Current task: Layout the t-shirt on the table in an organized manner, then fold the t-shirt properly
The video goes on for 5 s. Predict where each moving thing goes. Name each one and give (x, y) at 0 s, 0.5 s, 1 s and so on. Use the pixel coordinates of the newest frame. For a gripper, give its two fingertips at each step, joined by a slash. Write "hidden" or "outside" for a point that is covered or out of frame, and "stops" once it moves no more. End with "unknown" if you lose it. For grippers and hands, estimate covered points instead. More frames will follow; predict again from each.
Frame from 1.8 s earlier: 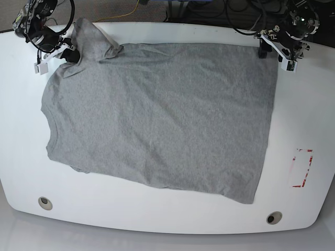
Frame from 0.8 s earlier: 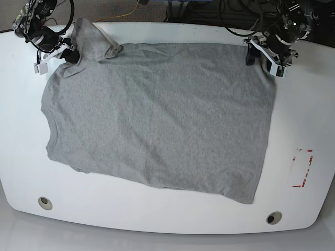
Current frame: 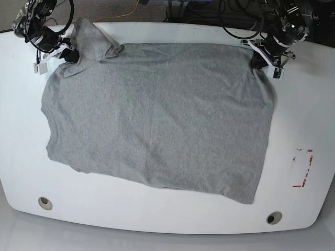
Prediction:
grey t-shirt: (161, 114) (160, 117) (157, 128) (154, 135) (154, 138) (155, 142) (156, 145) stops
robot's left gripper: (254, 68)/(253, 68) (257, 80)/(256, 80) (261, 122)/(260, 121) (262, 144)/(261, 144) (256, 137)/(255, 137) (249, 139)/(248, 139) (246, 143)/(245, 143) (248, 142)/(247, 142) (252, 142)/(249, 142) (271, 144)/(247, 141) (286, 159)/(258, 153)
robot's right gripper: (75, 61)/(74, 61) (64, 70)/(63, 70) (63, 81)/(63, 81) (63, 96)/(62, 96) (62, 111)/(62, 111) (60, 124)/(59, 124) (57, 137)/(57, 137) (58, 142)/(58, 142) (61, 145)/(58, 144) (63, 143)/(45, 135) (58, 124)/(39, 119)

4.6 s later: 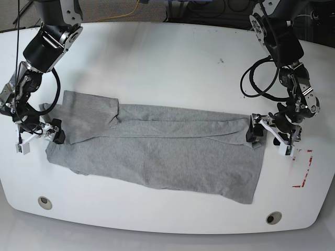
robot's left gripper: (275, 148)/(250, 145) (286, 156)/(258, 150) (286, 149)/(258, 142) (286, 146)/(258, 139) stops
robot's right gripper: (59, 142)/(39, 136) (57, 118)/(38, 113) (67, 101)/(50, 95) (70, 106)/(54, 99) (79, 109)/(65, 103) (73, 100)/(72, 100) (68, 113)/(68, 113) (80, 137)/(79, 137) (103, 157)/(103, 157) (109, 173)/(109, 173) (119, 183)/(115, 181)

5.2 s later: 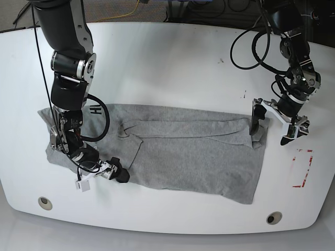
robot's left gripper: (281, 145)/(253, 136) (286, 149)/(257, 140) (296, 157)/(265, 149) (295, 158)/(265, 149) (295, 157)/(265, 148) (296, 156)/(265, 147) (296, 147)/(267, 137) (299, 138)/(272, 130) (283, 139)/(257, 130) (280, 135)/(256, 127) (266, 135)/(242, 125)
robot's right gripper: (125, 183)/(112, 177) (98, 177)/(78, 174) (64, 143)/(45, 141) (57, 122)/(37, 122) (57, 114)/(39, 113) (62, 118)/(46, 117) (55, 119)/(54, 119) stops

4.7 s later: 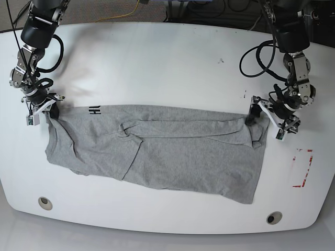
grey t-shirt: (160, 148) (160, 148) (160, 146) (159, 137) (164, 114) (172, 97) (175, 91) (176, 88) (176, 87) stops
robot's left gripper: (273, 136)/(248, 126) (266, 134)/(242, 125) (254, 129)/(252, 129) (254, 117)/(252, 117) (261, 93)/(260, 92) (273, 78)/(271, 77) (288, 74)/(278, 68) (293, 75)/(282, 68) (306, 93)/(295, 87) (315, 125)/(303, 121) (296, 139)/(283, 134)
robot's right gripper: (56, 119)/(54, 119) (56, 119)/(54, 119) (56, 119)/(54, 119) (53, 107)/(52, 107) (51, 81)/(50, 81) (51, 64)/(50, 64) (52, 58)/(51, 58) (53, 52)/(46, 53) (50, 61)/(27, 66) (48, 88)/(24, 91) (68, 125)/(46, 129)

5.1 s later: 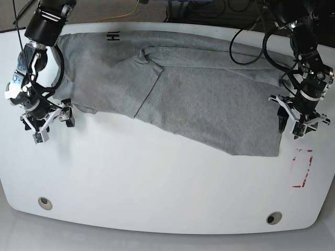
robot's right gripper: (72, 128)/(50, 132) (82, 130)/(61, 134) (86, 117)/(65, 121) (91, 110)/(71, 116) (90, 109)/(73, 114) (82, 111)/(81, 111) (79, 117)/(78, 117) (74, 115)/(73, 115) (73, 90)/(72, 90) (93, 65)/(92, 66) (125, 37)/(118, 45)

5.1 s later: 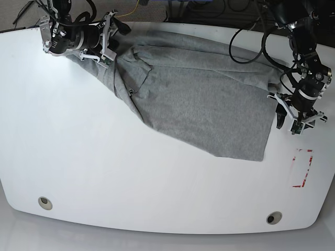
grey t-shirt: (180, 85) (177, 85) (177, 85) (177, 85) (177, 85) (177, 86) (177, 87) (174, 90) (170, 93) (167, 96) (167, 97)
robot's right gripper: (129, 33)/(118, 46) (103, 64)/(87, 78) (99, 88)/(82, 101) (99, 84)/(83, 91) (106, 82)/(94, 89) (108, 82)/(105, 84) (104, 91)/(104, 92) (102, 105)/(101, 105) (86, 131)/(85, 131) (86, 148)/(85, 148) (85, 147)/(82, 148)

